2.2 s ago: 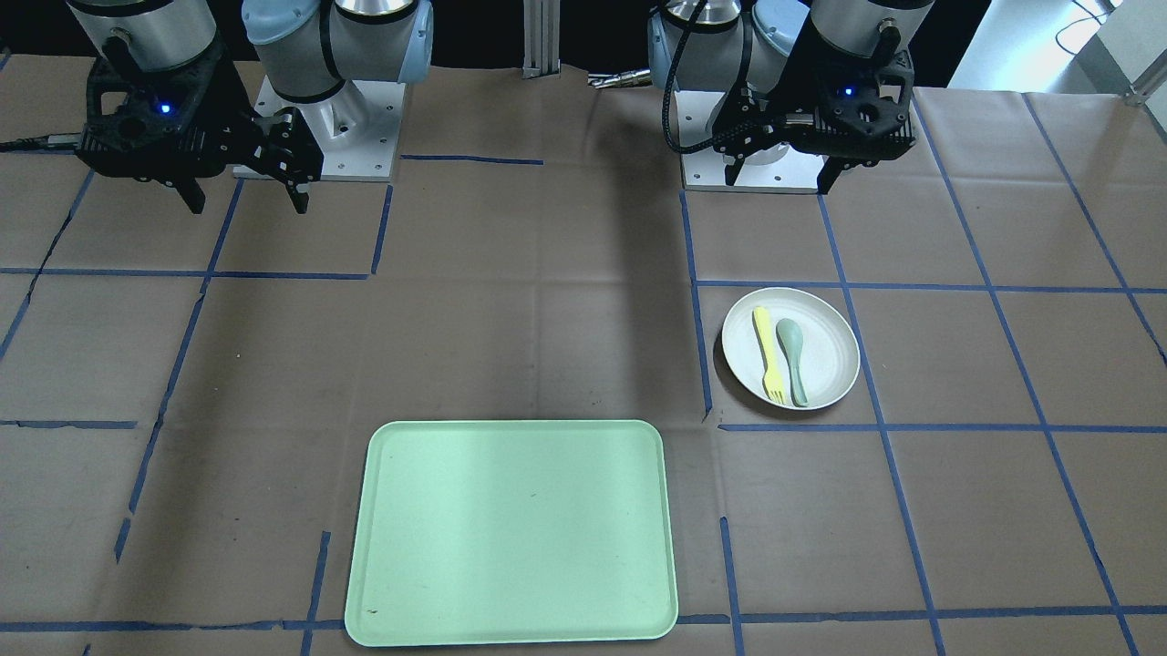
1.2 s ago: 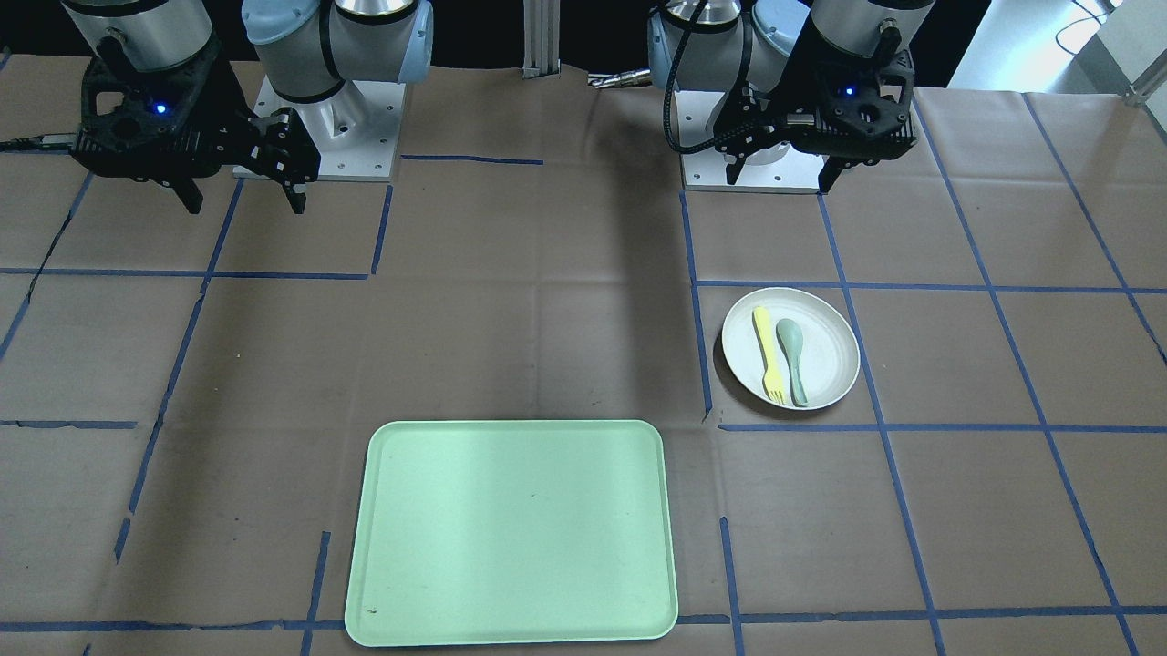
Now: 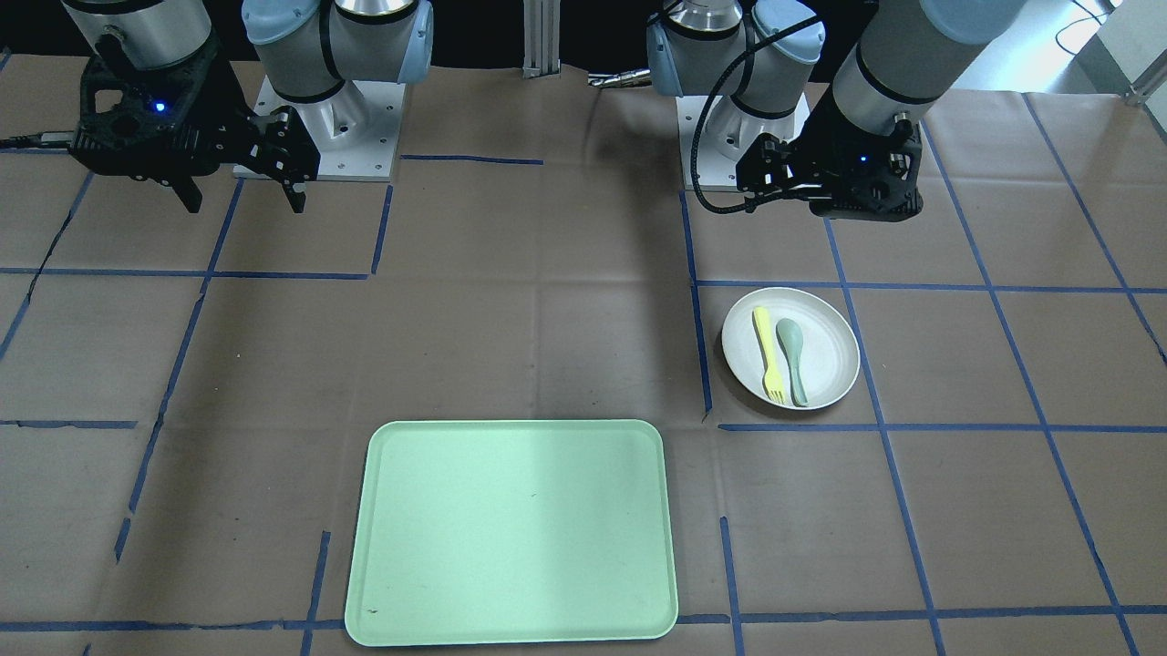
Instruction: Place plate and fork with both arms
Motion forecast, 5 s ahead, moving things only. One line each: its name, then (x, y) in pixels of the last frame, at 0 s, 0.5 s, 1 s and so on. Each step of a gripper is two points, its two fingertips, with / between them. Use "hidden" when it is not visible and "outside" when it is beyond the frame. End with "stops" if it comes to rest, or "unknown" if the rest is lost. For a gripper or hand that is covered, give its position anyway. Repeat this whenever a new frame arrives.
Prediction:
white round plate: (790, 348) (790, 348) (790, 348) (790, 348) (790, 348) (790, 348) (790, 348) (791, 351) (792, 354) (778, 366) (749, 385)
yellow plastic fork: (768, 354) (768, 354) (768, 354) (768, 354) (768, 354) (768, 354) (768, 354) (769, 357) (771, 361) (756, 373) (727, 394)
grey-green spoon: (793, 359) (793, 359) (793, 359) (793, 359) (793, 359) (793, 359) (793, 359) (795, 362) (796, 365) (782, 376) (754, 396)
robot's left gripper: (826, 213)/(751, 208) (879, 250)/(811, 242) (910, 308)/(847, 298) (920, 346)/(862, 331) (899, 359)/(848, 343) (873, 359)/(845, 351) (865, 357)/(843, 352) (856, 357)/(845, 354) (850, 357)/(848, 356) (850, 362)/(848, 362) (824, 379)/(822, 379)

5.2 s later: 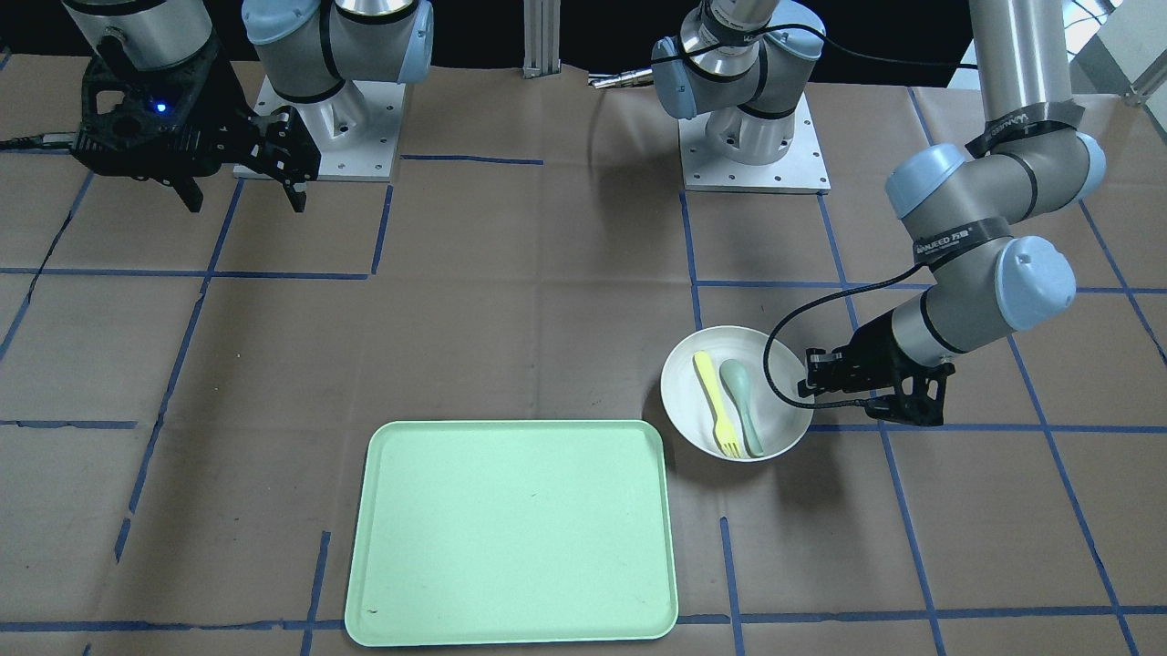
white round plate: (737, 394) (667, 435) (601, 476) (566, 507) (531, 538) (531, 537) stops
yellow plastic fork: (715, 403) (646, 446) (581, 487) (546, 516) (511, 545) stops
grey-green spoon: (742, 405) (673, 447) (606, 489) (573, 519) (540, 549) stops
robot's left gripper: (800, 391)/(798, 391) (734, 430)/(732, 430) (674, 481)/(672, 480) (617, 542)/(615, 542) (605, 540)/(603, 540) (614, 529)/(612, 529) (621, 524)/(606, 522) (684, 458)/(621, 452) (753, 317)/(668, 308) (787, 177)/(698, 167) (807, 126)/(722, 119)
robot's right gripper: (299, 208)/(203, 207) (299, 208)/(204, 207) (299, 208)/(203, 207) (299, 208)/(203, 207) (299, 208)/(203, 207) (299, 208)/(204, 207) (299, 208)/(204, 207) (297, 210)/(202, 208) (296, 211)/(199, 210) (297, 248)/(198, 248) (371, 348)/(272, 351)

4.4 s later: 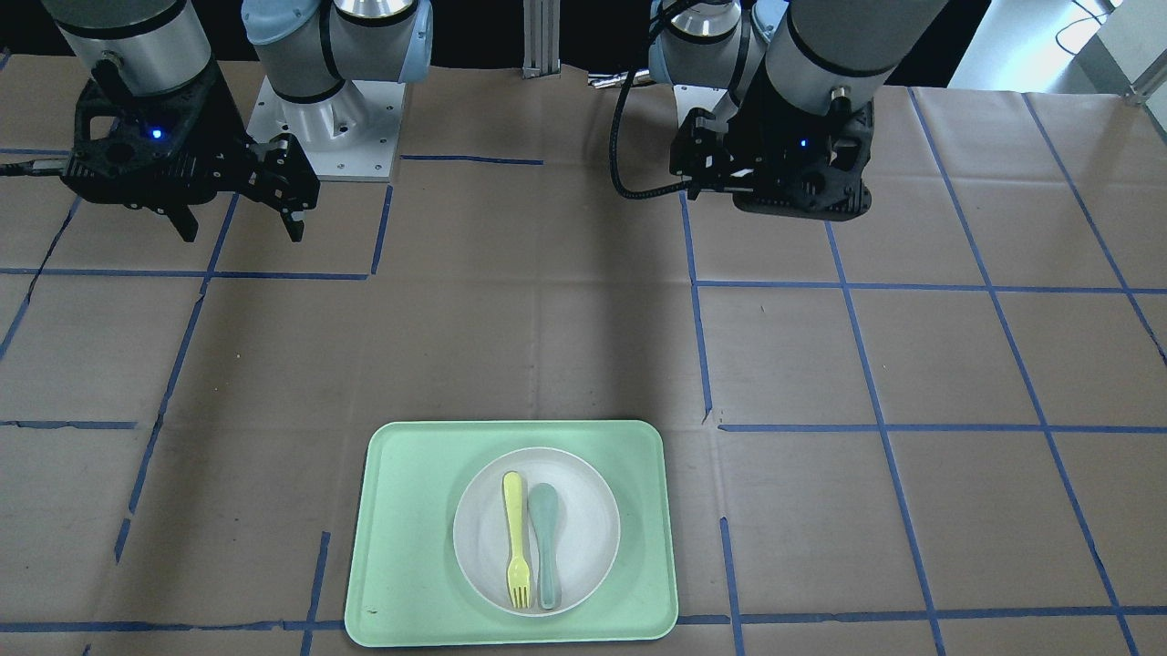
robot's left gripper: (785, 206)/(695, 196) (793, 122)/(709, 113) (825, 161)/(737, 157) (795, 177)/(709, 168) (780, 173)/(694, 159) stops
robot's right gripper: (296, 234)/(198, 233) (341, 318)/(241, 321) (462, 433)/(369, 438) (516, 490)/(432, 495) (519, 498)/(454, 503) (520, 496)/(478, 499) (516, 499)/(484, 501) (517, 512)/(488, 514) (519, 519)/(490, 521) stops

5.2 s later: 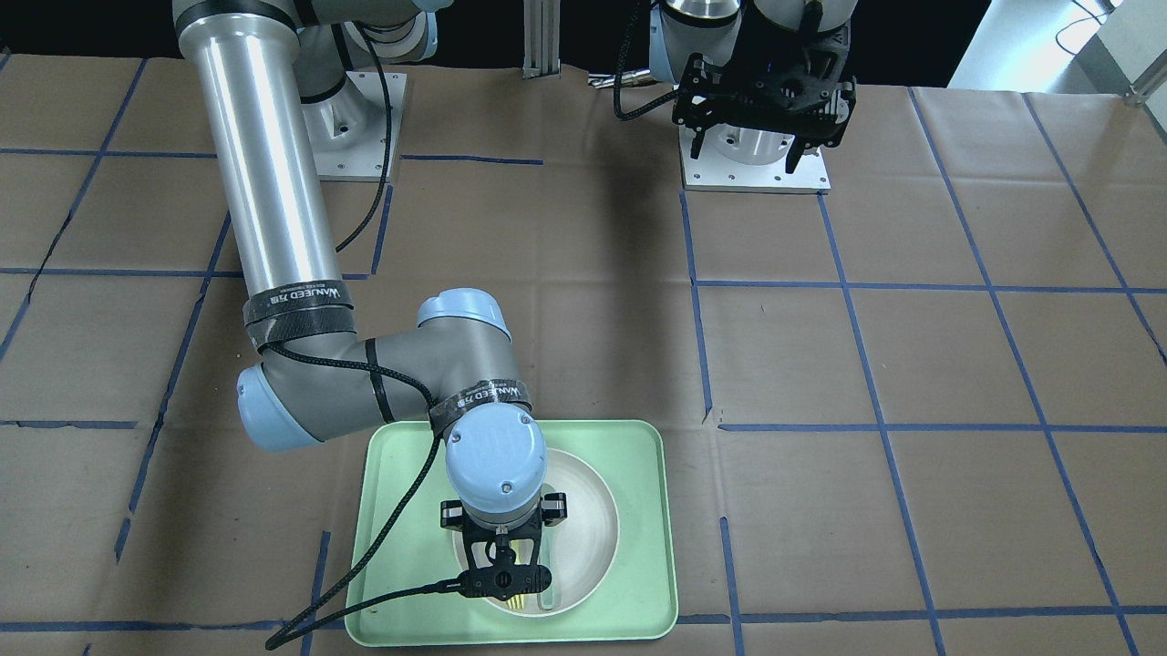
yellow plastic fork: (516, 539) (516, 539) (516, 539) (515, 540) (498, 538) (461, 532) (424, 525) (404, 523) (406, 527) stops
robot's right gripper: (519, 524)/(491, 526) (521, 523)/(492, 525) (519, 523)/(494, 525) (514, 524)/(500, 525) (519, 518)/(505, 519) (493, 484)/(478, 485) (420, 470)/(405, 470) (418, 506)/(403, 506) (419, 514)/(400, 514) (427, 496)/(358, 496) (370, 383)/(282, 384)

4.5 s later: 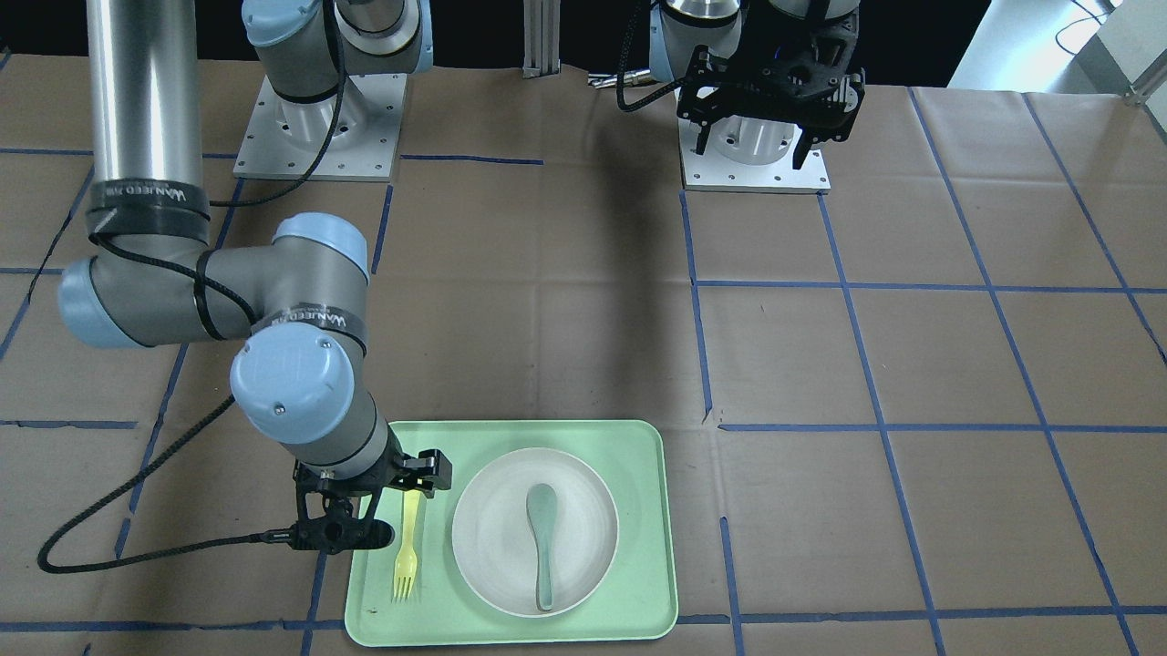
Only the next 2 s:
robot's right gripper: (426, 493)/(356, 493) (367, 378)/(278, 379) (329, 248)/(238, 248) (327, 226)/(237, 225) (320, 226)/(231, 224)

